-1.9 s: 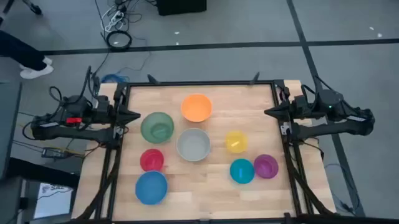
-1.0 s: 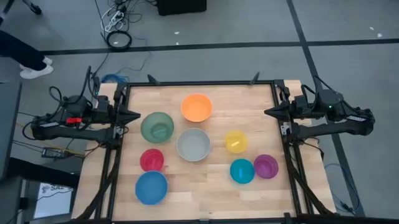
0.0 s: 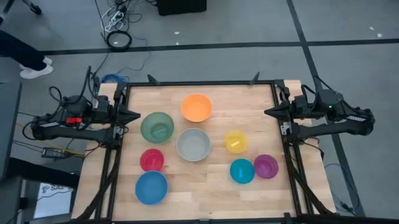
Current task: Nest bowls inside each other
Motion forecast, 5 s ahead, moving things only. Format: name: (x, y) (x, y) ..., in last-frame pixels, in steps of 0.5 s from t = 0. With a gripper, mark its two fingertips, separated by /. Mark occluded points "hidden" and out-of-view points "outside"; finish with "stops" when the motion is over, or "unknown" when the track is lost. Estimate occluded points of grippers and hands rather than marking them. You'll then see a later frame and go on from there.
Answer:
robot's left gripper: (141, 115)/(141, 116) (135, 109)/(134, 110) (122, 100)/(121, 102) (125, 102)/(124, 103) (131, 106)/(131, 108) (166, 118)/(166, 120) (167, 128)/(168, 134) (154, 131)/(153, 137) (157, 132)/(157, 139) stops
robot's right gripper: (264, 112)/(264, 112) (265, 110)/(265, 110) (277, 100)/(277, 100) (272, 98)/(272, 97) (273, 98)/(273, 98) (240, 98)/(241, 95) (215, 114)/(217, 108) (214, 120)/(216, 113) (212, 129)/(215, 122) (205, 136)/(209, 130) (204, 139)/(208, 133)

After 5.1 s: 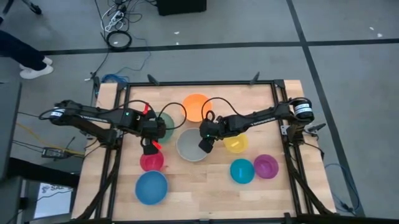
gray bowl: (193, 144) (194, 144) (189, 139) (177, 133) (164, 128) stops
robot's left gripper: (158, 132)/(158, 138) (159, 132)/(159, 138) (162, 129)/(163, 136) (163, 103)/(164, 110) (152, 93)/(154, 100) (151, 94)/(153, 101) (147, 97)/(149, 104) (150, 102)/(152, 108) stops
robot's right gripper: (204, 139)/(207, 134) (203, 138)/(205, 135) (194, 123)/(194, 123) (168, 109)/(168, 109) (162, 113)/(162, 113) (163, 110)/(165, 106) (188, 117)/(189, 113) (190, 117)/(192, 113) (190, 121)/(191, 117) (190, 120)/(191, 116) (193, 120)/(194, 116)

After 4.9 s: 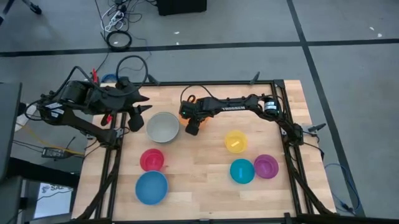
orange bowl: (194, 113) (194, 114) (194, 114) (198, 110) (176, 111) (160, 118) (160, 119) (161, 127) stops
robot's left gripper: (150, 99)/(152, 106) (150, 99)/(152, 106) (150, 99)/(152, 106) (150, 99)/(153, 106) (154, 97)/(156, 103) (156, 95)/(159, 101) stops
robot's right gripper: (192, 122)/(194, 118) (188, 124)/(190, 119) (190, 134)/(192, 126) (194, 128)/(194, 127) (175, 127)/(175, 127) (162, 134)/(162, 133) (160, 134)/(160, 133) (160, 137)/(160, 132) (161, 138)/(161, 133) (162, 143)/(162, 138) (170, 148)/(170, 143)

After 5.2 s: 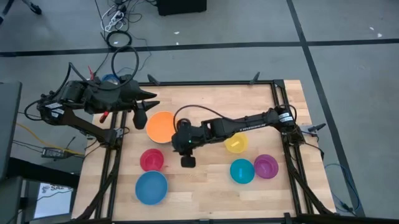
robot's left gripper: (157, 96)/(160, 102) (161, 88)/(164, 93) (165, 98)/(168, 105) (162, 110)/(164, 116) (161, 121)/(163, 127) (161, 128)/(163, 134) (161, 130)/(164, 136) stops
robot's right gripper: (174, 153)/(173, 148) (187, 162)/(187, 158) (174, 172)/(173, 167) (170, 170)/(170, 163) (164, 174)/(165, 167) (164, 181)/(165, 175) (164, 181)/(164, 175) (164, 181)/(165, 174) (164, 179)/(165, 173) (162, 179)/(163, 172) (158, 181)/(157, 174)

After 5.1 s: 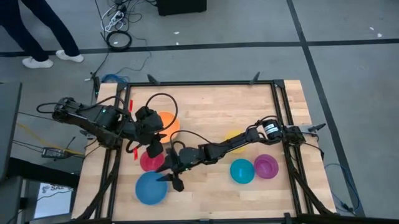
robot's left gripper: (164, 129)/(166, 135) (169, 125)/(172, 131) (169, 124)/(171, 130) (169, 124)/(171, 130) (135, 169)/(138, 175) (142, 188)/(144, 195) (148, 184)/(150, 190) (152, 175)/(156, 180) (133, 180)/(137, 184) stops
robot's right gripper: (156, 181)/(155, 174) (158, 178)/(157, 171) (166, 181)/(167, 175) (165, 182)/(166, 176) (178, 173)/(179, 166) (202, 141)/(204, 132) (211, 130)/(214, 122) (213, 134)/(216, 126) (214, 137)/(217, 129) stops

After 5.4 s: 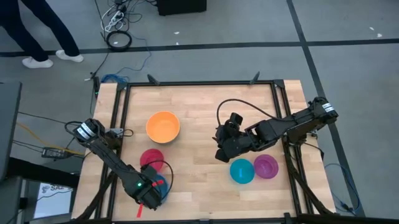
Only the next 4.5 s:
blue bowl: (152, 190) (152, 195) (154, 187) (157, 157) (160, 127) stops
robot's left gripper: (139, 183)/(143, 186) (141, 184)/(143, 186) (145, 174)/(145, 174) (152, 125)/(152, 125) (149, 119)/(149, 119) (150, 120)/(152, 121) (154, 120)/(159, 123) (166, 121)/(170, 126) stops
robot's right gripper: (213, 138)/(216, 130) (212, 138)/(215, 130) (212, 138)/(214, 130) (210, 137)/(212, 129) (209, 138)/(212, 130) (209, 138)/(212, 130) (218, 135)/(221, 128) (221, 147)/(225, 142) (227, 151)/(231, 146) (224, 152)/(227, 148)

